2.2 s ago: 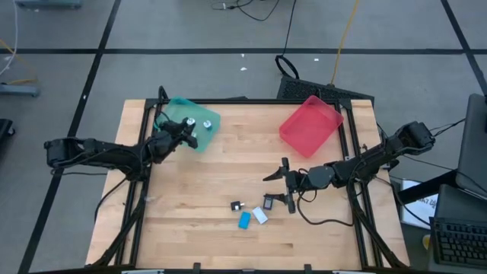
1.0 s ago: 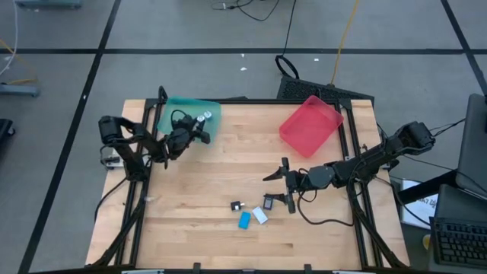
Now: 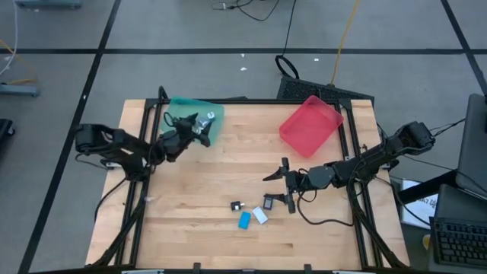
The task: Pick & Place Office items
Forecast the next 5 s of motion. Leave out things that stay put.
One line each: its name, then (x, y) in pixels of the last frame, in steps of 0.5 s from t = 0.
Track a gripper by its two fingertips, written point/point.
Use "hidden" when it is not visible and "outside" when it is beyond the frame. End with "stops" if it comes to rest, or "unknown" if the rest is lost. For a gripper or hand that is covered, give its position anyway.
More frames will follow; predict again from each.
robot's left gripper: (198, 114)/(211, 122) (204, 128)/(214, 141) (211, 159)/(214, 176) (214, 166)/(217, 186) (219, 173)/(222, 192) (220, 172)/(225, 191) (229, 189)/(231, 208) (238, 200)/(241, 219) (238, 197)/(242, 214) (237, 194)/(241, 208) (237, 196)/(239, 203)
robot's right gripper: (264, 195)/(262, 180) (264, 195)/(262, 180) (265, 195)/(264, 180) (284, 191)/(282, 177) (298, 188)/(295, 174) (305, 182)/(302, 169) (308, 180)/(306, 166) stops

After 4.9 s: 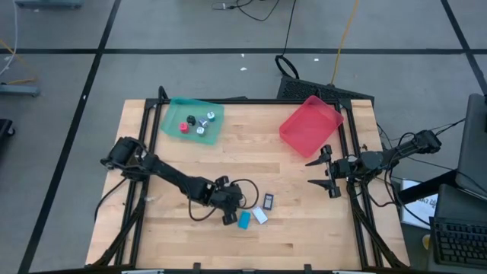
black and silver stamp: (237, 202) (232, 188) (205, 150) (198, 137) (198, 132) (205, 131) stops
robot's left gripper: (238, 197)/(239, 205) (237, 174)/(240, 182) (210, 139)/(215, 144) (198, 127)/(203, 131) (201, 126)/(205, 129) (208, 125)/(213, 129) (210, 127)/(215, 131) (207, 125)/(217, 132) (211, 123)/(219, 130) (214, 136)/(219, 146) (205, 143)/(208, 155)

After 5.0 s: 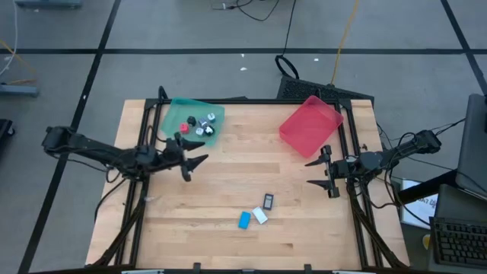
robot's left gripper: (205, 143)/(208, 155) (194, 149)/(196, 160) (190, 153)/(190, 165) (190, 158)/(189, 170) stops
robot's right gripper: (307, 181)/(305, 167) (307, 181)/(305, 167) (307, 181)/(305, 167) (310, 179)/(307, 165) (313, 176)/(309, 162) (310, 169)/(307, 156) (286, 190)/(285, 176) (266, 210)/(267, 192) (265, 209)/(267, 192) (265, 205)/(268, 188) (265, 202)/(272, 188)

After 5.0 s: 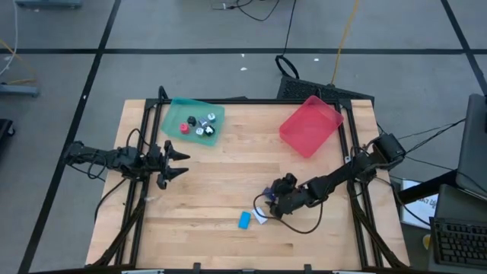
dark blue eraser: (270, 194) (269, 194) (269, 195) (270, 195) (272, 191) (275, 185) (284, 174) (292, 154) (299, 134) (308, 119) (315, 117)
robot's right gripper: (265, 202)/(272, 188) (270, 201)/(275, 186) (271, 198)/(275, 188) (271, 198)/(273, 191) (270, 197)/(271, 189) (276, 190)/(276, 182) (285, 180)/(287, 172) (291, 160)/(295, 153) (295, 136)/(300, 131) (306, 120)/(312, 118) (314, 121)/(320, 119)

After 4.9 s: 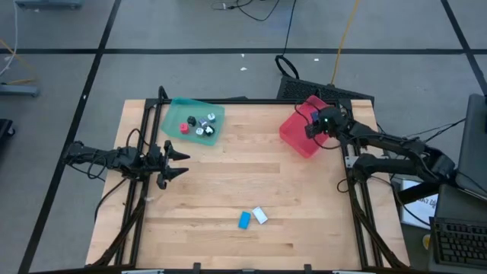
white eraser: (259, 215) (259, 215) (259, 215) (259, 215) (259, 215) (259, 215) (259, 215) (257, 213) (257, 202) (260, 192) (260, 192)
robot's right gripper: (313, 121)/(320, 119) (311, 120)/(318, 117) (310, 119)/(318, 116) (294, 123)/(300, 120) (276, 140)/(279, 135) (267, 186)/(266, 177) (259, 215)/(255, 200) (260, 221)/(254, 207) (262, 204)/(257, 190) (260, 198)/(260, 183) (259, 198)/(259, 184)

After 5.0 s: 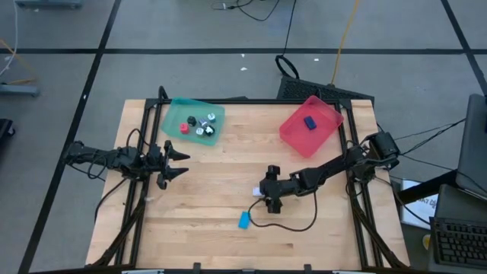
white eraser: (260, 192) (260, 191) (260, 191) (259, 191) (260, 191) (265, 185) (269, 179) (281, 165) (290, 150) (297, 134) (306, 120)
robot's right gripper: (259, 198)/(259, 184) (262, 196)/(263, 182) (263, 197)/(263, 186) (263, 196)/(263, 188) (263, 196)/(263, 188) (264, 192)/(264, 184) (273, 184)/(273, 176) (285, 172)/(287, 164) (290, 156)/(294, 150) (295, 141)/(299, 136) (307, 122)/(313, 119)

